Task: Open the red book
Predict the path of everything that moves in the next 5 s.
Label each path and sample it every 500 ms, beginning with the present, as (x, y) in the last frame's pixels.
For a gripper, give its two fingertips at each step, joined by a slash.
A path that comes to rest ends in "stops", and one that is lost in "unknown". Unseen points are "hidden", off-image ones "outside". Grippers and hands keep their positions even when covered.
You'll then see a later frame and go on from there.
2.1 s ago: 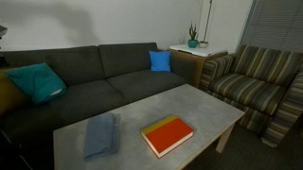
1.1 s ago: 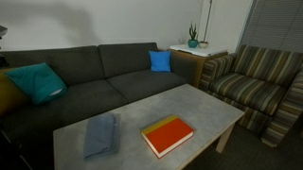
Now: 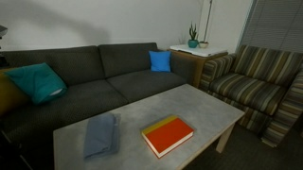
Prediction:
gripper: outside (62, 18)/(53, 9) (63, 13)/(53, 5) (124, 34)/(99, 26) (145, 66)/(118, 56) (146, 64)/(119, 54) (160, 73)/(137, 63) (167, 94)/(148, 82) (167, 90)/(147, 78) (181, 107)/(160, 98) (187, 131)/(168, 120)

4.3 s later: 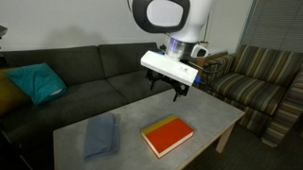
gripper: (174, 99)/(153, 90) (187, 124)/(167, 113) (189, 134)/(170, 123) (189, 134)/(170, 122) (199, 127)/(178, 120) (208, 137)/(186, 132) (205, 151)/(184, 145) (200, 156)/(179, 148) (182, 160)/(164, 151) (173, 166)/(156, 153) (168, 167)/(159, 159)

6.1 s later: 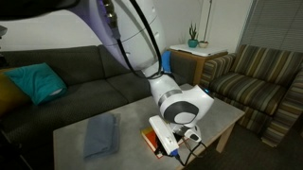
gripper: (157, 154)/(157, 154) (159, 155)/(159, 155) (160, 157)/(160, 157) (159, 155)/(159, 155) (159, 155)/(159, 154) (159, 154)/(159, 154) (159, 157)/(159, 157) (153, 159)/(153, 159) (153, 157)/(153, 157) (150, 160)/(150, 160) (161, 159)/(161, 159)

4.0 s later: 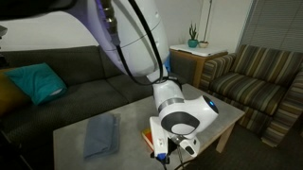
red hardcover book: (168, 136) (168, 136) (168, 136) (168, 136) (168, 135) (168, 135) (167, 134) (166, 133) (166, 131) (166, 129) (165, 126)
gripper: (153, 157)/(153, 157) (150, 160)/(150, 160) (161, 159)/(161, 159) (165, 158)/(165, 158) (162, 153)/(162, 153) (164, 149)/(164, 149) (165, 144)/(165, 144) (165, 132)/(165, 132) (166, 123)/(166, 123) (161, 116)/(161, 115) (159, 111)/(159, 111)

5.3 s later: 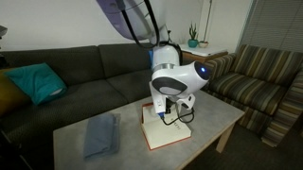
gripper: (158, 108)/(158, 108) (155, 104)/(155, 104) (149, 101)/(149, 101) (145, 103)/(145, 103) (144, 106)/(144, 106) (141, 107)/(141, 107) (137, 112)/(137, 111) (138, 113)/(138, 113) (144, 118)/(144, 117) (148, 112)/(148, 112) (147, 101)/(147, 101)

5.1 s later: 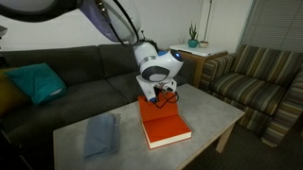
gripper: (147, 101)/(147, 101) (145, 100)/(145, 100) (140, 102)/(140, 102) (140, 103)/(139, 103) (140, 103)/(140, 103) (144, 103)/(144, 103) (142, 103)/(142, 103) (135, 105)/(135, 105) (131, 105)/(131, 105) (122, 104)/(122, 104) (120, 102)/(120, 102)

